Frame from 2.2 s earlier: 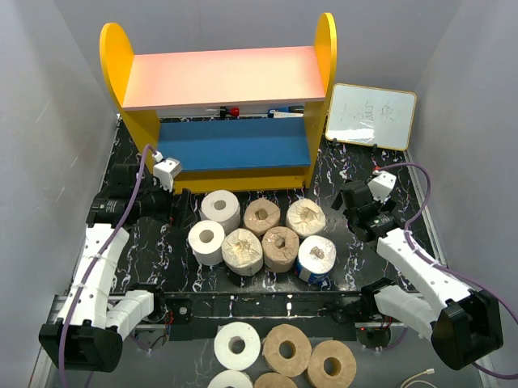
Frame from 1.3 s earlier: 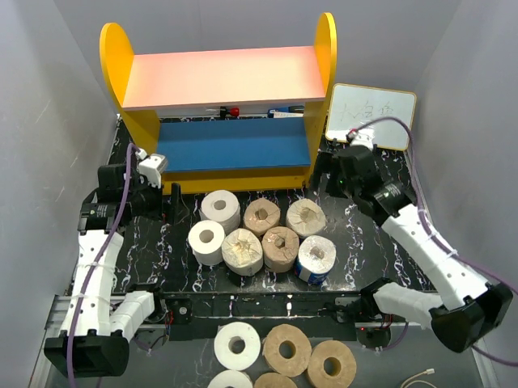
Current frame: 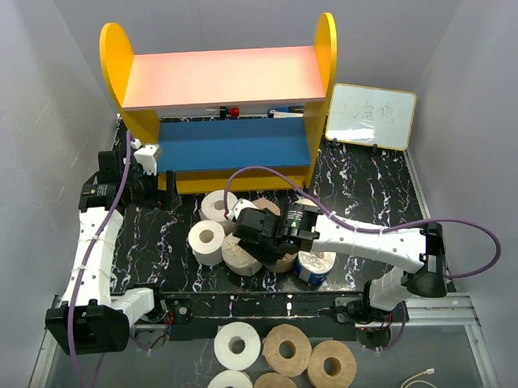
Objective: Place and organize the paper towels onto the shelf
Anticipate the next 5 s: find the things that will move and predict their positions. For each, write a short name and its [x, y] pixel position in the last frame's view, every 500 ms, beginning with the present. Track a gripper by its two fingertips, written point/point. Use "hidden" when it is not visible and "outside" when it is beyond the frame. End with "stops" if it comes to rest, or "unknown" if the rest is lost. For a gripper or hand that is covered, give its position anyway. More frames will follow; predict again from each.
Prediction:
brown wrapped paper roll: [280, 249] [280, 249] [280, 249] [280, 249] [280, 249] [279, 222] [276, 181] [284, 142] hidden hidden [289, 129]
robot's left gripper: [154, 197]/[181, 201] [142, 199]/[171, 201] [138, 189]/[166, 189] [136, 191]/[163, 190] [135, 192]/[163, 190] [134, 192]/[162, 190] [136, 192]/[164, 191] stops
robot's right gripper: [268, 257]/[280, 240] [268, 264]/[280, 246] [268, 265]/[279, 247] [268, 266]/[278, 250] [272, 261]/[274, 258] [264, 239]/[268, 234] [255, 186]/[260, 182] [281, 146]/[285, 142] [275, 149]/[279, 144] [283, 147]/[287, 142] [278, 151]/[294, 132]

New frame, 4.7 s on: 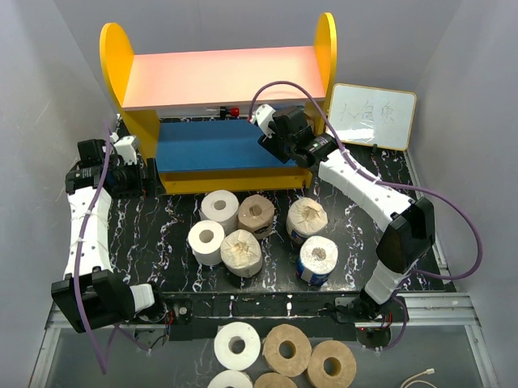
cream wrapped paper roll: [241, 253] [241, 253] hidden hidden [241, 253] [241, 253] [242, 253] [242, 212] [262, 144] [243, 140] hidden
robot's right gripper: [281, 147]/[293, 134] [262, 154]/[284, 127] [249, 168]/[277, 143] [237, 265]/[247, 236] [238, 274]/[246, 248] [234, 273]/[239, 254] [236, 267]/[238, 259] [228, 228]/[232, 218] [248, 155]/[253, 148] [233, 151]/[238, 144] [240, 138]/[245, 131]

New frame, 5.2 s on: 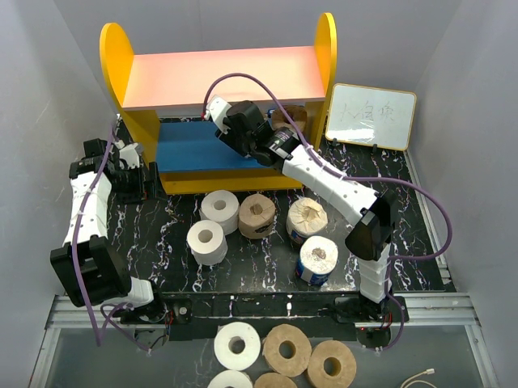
brown wrapped paper roll: [257, 217] [257, 217] [257, 216] [257, 216] [257, 211] [255, 210] [251, 203] [246, 193] [237, 178] [217, 151] [212, 146]
robot's right gripper: [238, 140]/[245, 130] [233, 152]/[249, 130] [250, 237]/[261, 210] [251, 236]/[262, 213] [251, 230]/[260, 210] [249, 224]/[259, 203] [247, 226]/[255, 204] [251, 220]/[253, 215] [223, 184]/[226, 179] [211, 161]/[214, 156] [201, 159]/[210, 146]

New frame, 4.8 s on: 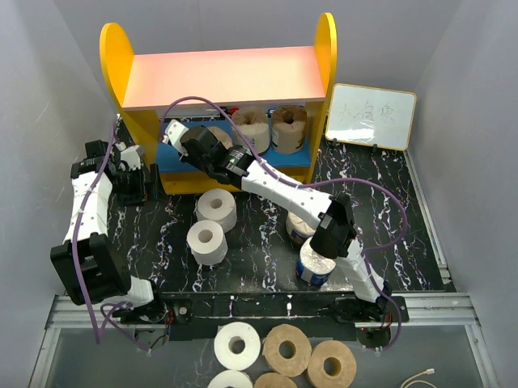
brown wrapped paper roll: [214, 148] [210, 143] [210, 143] [210, 143] [210, 143] [210, 143] [210, 143] [210, 143] [210, 143] [197, 135] [197, 132]
cream wrapped roll with dark label: [307, 221] [307, 221] [307, 221] [307, 221] [307, 221] hidden hidden [296, 212] [243, 167] [198, 169] [202, 163]
robot's left gripper: [144, 204]/[168, 199] [145, 204]/[168, 199] [145, 204]/[168, 199] [141, 199]/[165, 193] [62, 192]/[93, 176] [58, 211]/[89, 195] [65, 204]/[94, 188] [75, 197]/[101, 181] [70, 193]/[97, 177] [67, 188]/[94, 171] [85, 184]/[109, 172]
robot's right gripper: [205, 157]/[208, 152] [197, 158]/[211, 138] [176, 174]/[196, 146] [241, 199]/[266, 172] [279, 224]/[303, 202] [285, 225]/[304, 208] [294, 232]/[307, 219] [286, 219]/[290, 215] [232, 177]/[236, 172] [188, 180]/[191, 174] [190, 175]/[193, 169]

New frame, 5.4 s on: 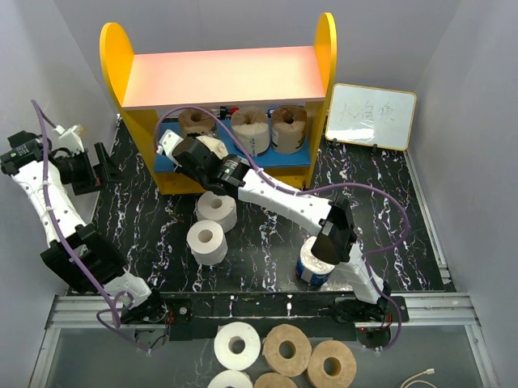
brown wrapped paper roll: [198, 130] [199, 127] [200, 124] [200, 124] [200, 124] [200, 124] [200, 123] [200, 115] stops
cream wrapped roll with dark label: [208, 158] [215, 149] [221, 142] [221, 142] [221, 142] [221, 142] [220, 141] [216, 134] stops
robot's left gripper: [106, 186]/[128, 177] [112, 187]/[135, 180] [112, 188]/[135, 180] [111, 188]/[134, 181] [165, 177]/[189, 187] [189, 165]/[215, 179] [184, 159]/[212, 171] [185, 148]/[213, 158] [179, 145]/[209, 159] [113, 161]/[150, 163] [141, 170]/[170, 178]
robot's right gripper: [201, 167]/[204, 162] [208, 155]/[214, 147] [202, 149]/[217, 130] [186, 174]/[206, 148] [266, 138]/[308, 131] [263, 157]/[303, 150] [266, 157]/[305, 151] [271, 161]/[309, 154] [287, 176]/[325, 167] [278, 227]/[298, 206] [270, 212]/[296, 190]

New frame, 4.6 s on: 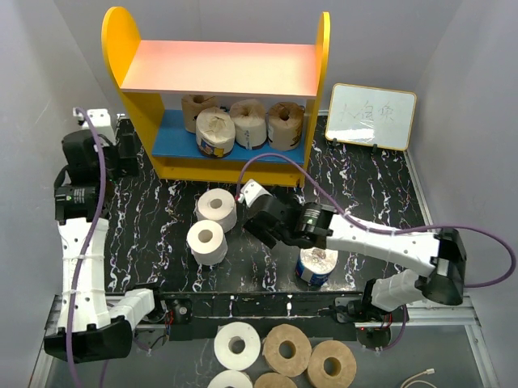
white paper roll: [207, 242] [207, 242] [207, 242] [207, 242] [207, 242] [207, 242] [207, 242] [207, 241] [206, 237] [204, 222] [197, 181]
robot's left gripper: [94, 162]/[132, 159] [154, 185]/[178, 193] [198, 223]/[211, 249] [196, 227]/[208, 254] [204, 231]/[213, 260] [201, 231]/[210, 258] [206, 233]/[212, 255] [208, 239]/[211, 251] [206, 238]/[209, 246] [207, 221]/[208, 230] [197, 187]/[196, 197]
robot's right gripper: [268, 230]/[286, 208] [276, 208]/[304, 188] [289, 193]/[325, 183] [282, 195]/[317, 185] [285, 192]/[321, 183] [286, 191]/[319, 182] [287, 190]/[320, 182] [288, 189]/[321, 181] stops

